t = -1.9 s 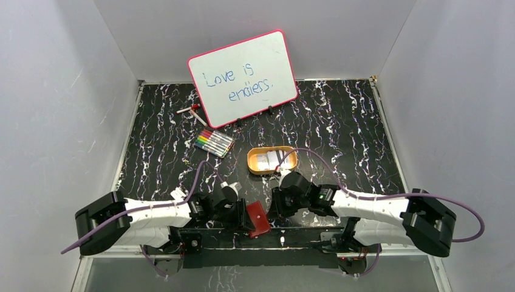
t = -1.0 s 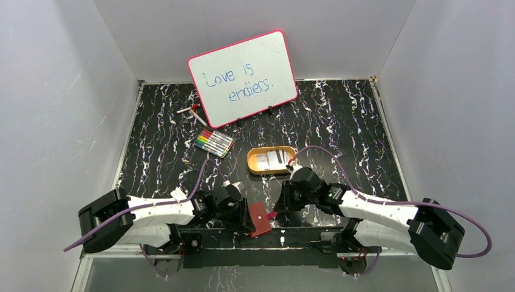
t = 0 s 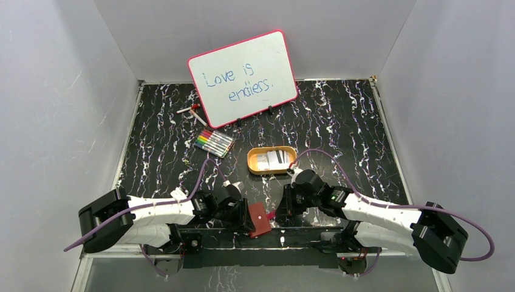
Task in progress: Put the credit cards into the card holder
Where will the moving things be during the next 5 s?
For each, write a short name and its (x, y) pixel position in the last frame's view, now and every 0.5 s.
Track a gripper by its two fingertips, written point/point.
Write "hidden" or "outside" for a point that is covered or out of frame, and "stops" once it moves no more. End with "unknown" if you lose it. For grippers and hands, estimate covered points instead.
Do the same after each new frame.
robot's left gripper: (248, 230)/(254, 228) (248, 230)/(254, 228) (247, 230)/(254, 228) (247, 230)/(254, 228) (240, 229)/(252, 227) (241, 217)/(250, 216) (252, 211)/(254, 211) (255, 210)/(257, 210) stops
robot's right gripper: (276, 213)/(277, 212) (276, 211)/(278, 211) (276, 211)/(277, 211) (276, 211)/(276, 211) (273, 205)/(273, 205) (272, 208)/(272, 208) (270, 207)/(270, 207) stops

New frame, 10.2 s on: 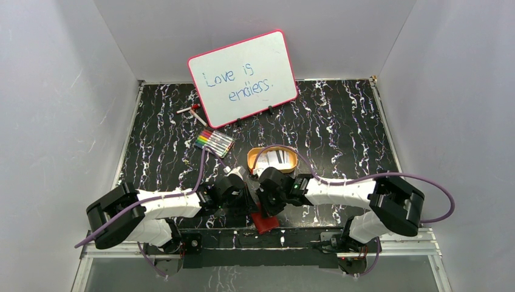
red card holder: (264, 217) (262, 216) (260, 215) (258, 215) (258, 215) (256, 212) (250, 206) (251, 206) (254, 206) (250, 201) (246, 197)
robot's left gripper: (258, 210)/(259, 209) (253, 208)/(256, 207) (245, 205)/(252, 204) (232, 189)/(245, 187) (224, 194)/(237, 191) (223, 199)/(235, 196) (223, 200)/(235, 197) (227, 204)/(239, 201) (239, 211)/(249, 209) (239, 200)/(243, 199) (225, 194)/(240, 189)
robot's right gripper: (262, 216)/(262, 216) (258, 209)/(264, 205) (260, 227)/(267, 220) (269, 239)/(274, 232) (269, 240)/(274, 235) (263, 230)/(267, 226) (253, 223)/(260, 218) (257, 203)/(267, 201) (258, 200)/(266, 199) (256, 205)/(259, 205) (250, 198)/(261, 197)

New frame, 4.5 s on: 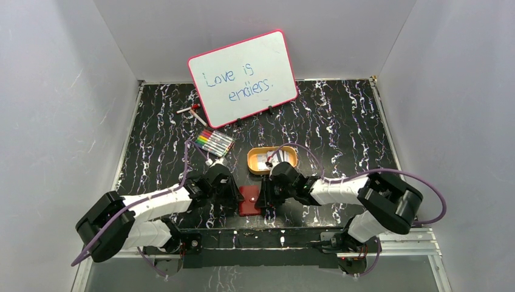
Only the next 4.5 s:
robot's left gripper: (239, 200)/(243, 198) (224, 193)/(240, 187) (215, 175)/(233, 172) (186, 136)/(206, 119) (166, 131)/(193, 123) (179, 149)/(205, 145) (177, 131)/(206, 128) (175, 137)/(203, 133) (176, 140)/(203, 136) (180, 122)/(210, 120)
robot's right gripper: (255, 205)/(259, 205) (250, 197)/(262, 196) (265, 184)/(282, 177) (261, 80)/(286, 84) (324, 86)/(342, 93) (312, 129)/(340, 125) (310, 112)/(339, 105) (291, 102)/(321, 98) (282, 113)/(310, 108) (317, 91)/(342, 96)

